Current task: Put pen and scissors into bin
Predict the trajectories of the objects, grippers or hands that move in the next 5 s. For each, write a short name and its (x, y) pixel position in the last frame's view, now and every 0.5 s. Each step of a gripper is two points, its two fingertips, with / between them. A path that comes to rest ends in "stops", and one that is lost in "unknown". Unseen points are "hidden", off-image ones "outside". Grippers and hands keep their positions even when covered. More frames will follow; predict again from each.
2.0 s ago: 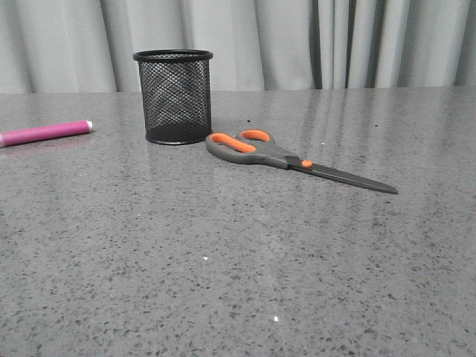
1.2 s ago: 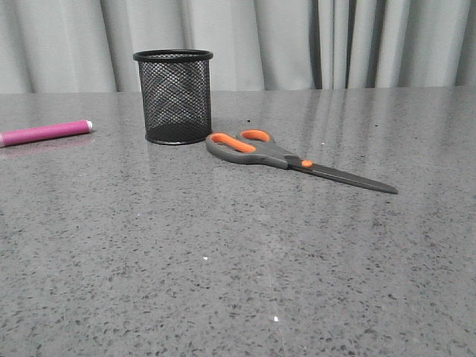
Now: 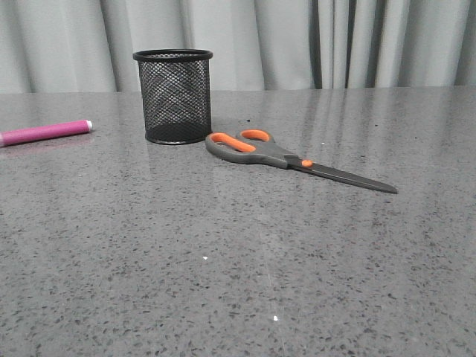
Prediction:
pink pen: (40, 134) (40, 134) (40, 134) (40, 134) (40, 134) (54, 39) hidden (196, 25) (195, 54) (187, 71) (182, 81)
robot's left gripper: outside outside outside (64, 128)/(75, 137) (78, 148)/(86, 157) (93, 102)/(95, 104) outside (241, 33)/(245, 34) (231, 38)/(243, 45) outside outside

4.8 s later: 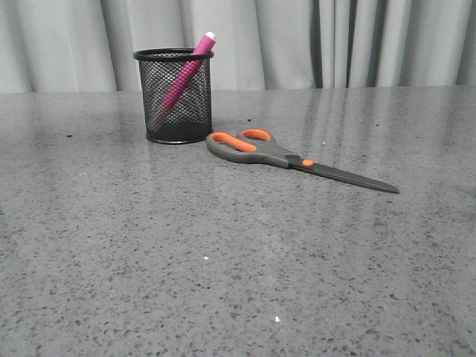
grey and orange scissors: (292, 159) (292, 159) (292, 159) (292, 159) (292, 159) (286, 158) (288, 105) (302, 26) hidden hidden (150, 16)
robot's right gripper: outside (429, 75)/(468, 74) (280, 105)/(309, 97) (262, 152)/(287, 142) (263, 164)/(288, 153) (257, 174)/(277, 163) (266, 152)/(278, 145) outside outside outside (133, 2)/(150, 2)

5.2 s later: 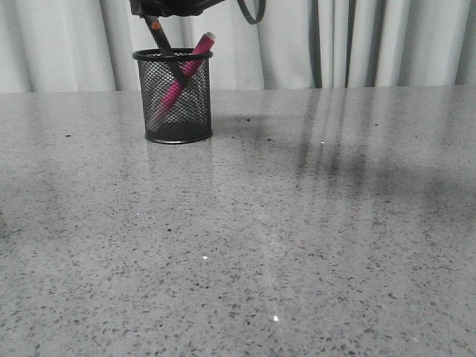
grey and orange scissors: (150, 16) (154, 32) (156, 39) (157, 42) (157, 46) stops
robot's right gripper: (135, 11)/(152, 10) (141, 31)/(158, 30) (141, 35)/(159, 33) (138, 32)/(164, 30) (137, 1)/(164, 0) outside outside outside outside stops

